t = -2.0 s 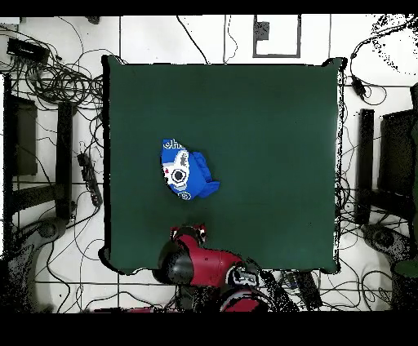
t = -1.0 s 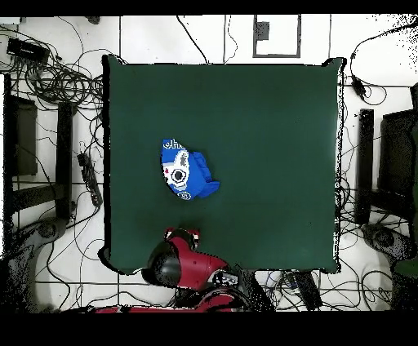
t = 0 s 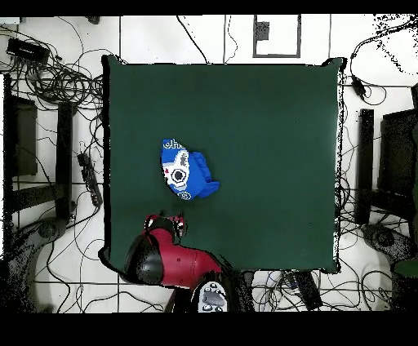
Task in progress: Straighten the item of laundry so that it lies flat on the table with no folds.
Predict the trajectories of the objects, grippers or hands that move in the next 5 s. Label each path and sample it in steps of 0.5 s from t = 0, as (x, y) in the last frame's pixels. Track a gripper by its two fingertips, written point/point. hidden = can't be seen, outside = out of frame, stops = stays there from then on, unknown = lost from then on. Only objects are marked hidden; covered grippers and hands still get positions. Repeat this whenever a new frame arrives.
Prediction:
gripper: (166, 209)/(179, 211) (172, 197)/(184, 199) (174, 195)/(187, 197) (179, 192)/(191, 194) (188, 192)/(201, 194) (196, 188)/(211, 190) (199, 178)/(213, 180) (219, 167)/(232, 170) (228, 170)/(241, 173) (209, 181)/(222, 183) (198, 187)/(212, 189)

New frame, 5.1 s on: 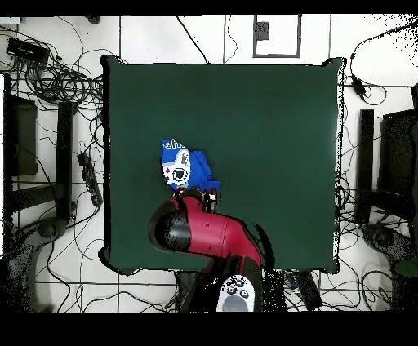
blue printed shirt: (187, 170) (187, 170) (187, 170) (187, 170) (187, 170) (187, 170) (185, 171) (180, 171) stops
gripper: (198, 187)/(212, 189) (216, 176)/(229, 179) (228, 174)/(240, 177) (213, 178)/(225, 181) (199, 176)/(213, 178) (214, 173)/(227, 176) (212, 181)/(224, 183) (201, 185)/(212, 186) (194, 188)/(206, 189) (193, 184)/(206, 185) (194, 189)/(207, 190)

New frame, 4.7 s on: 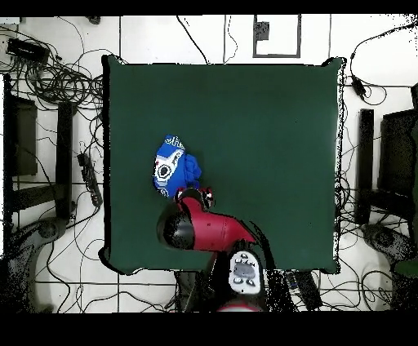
gripper: (194, 185)/(207, 186) (192, 193)/(206, 194) (188, 196)/(202, 198) (197, 192)/(211, 194) (195, 190)/(209, 192) (183, 195)/(196, 197) (182, 197)/(195, 199) (187, 196)/(199, 198) (189, 190)/(201, 192) (189, 190)/(199, 191) (191, 190)/(193, 190)

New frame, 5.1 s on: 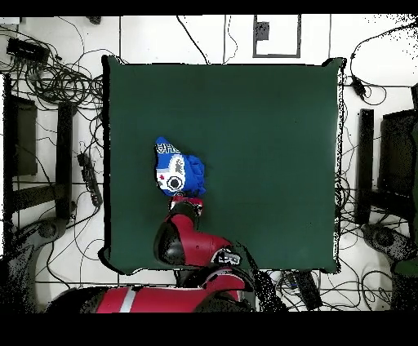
blue printed shirt: (178, 172) (191, 175) (224, 190) (246, 201) (250, 206) (255, 208) (261, 200) (260, 169) (260, 131) (270, 93) (246, 81)
gripper: (191, 190)/(193, 190) (204, 193)/(205, 193) (239, 209)/(240, 209) (261, 223)/(262, 224) (261, 228)/(263, 228) (263, 233)/(265, 234) (270, 226)/(271, 227) (267, 196)/(269, 196) (270, 158)/(273, 158) (280, 110)/(283, 110) (276, 93)/(299, 99)

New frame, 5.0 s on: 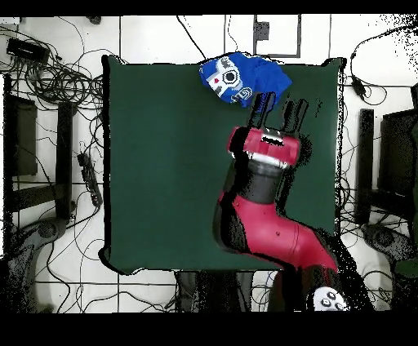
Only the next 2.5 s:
gripper: (267, 82)/(290, 85) (301, 166)/(321, 180) (293, 186)/(310, 199) (294, 177)/(311, 190) (273, 156)/(286, 165) (229, 173)/(242, 178)

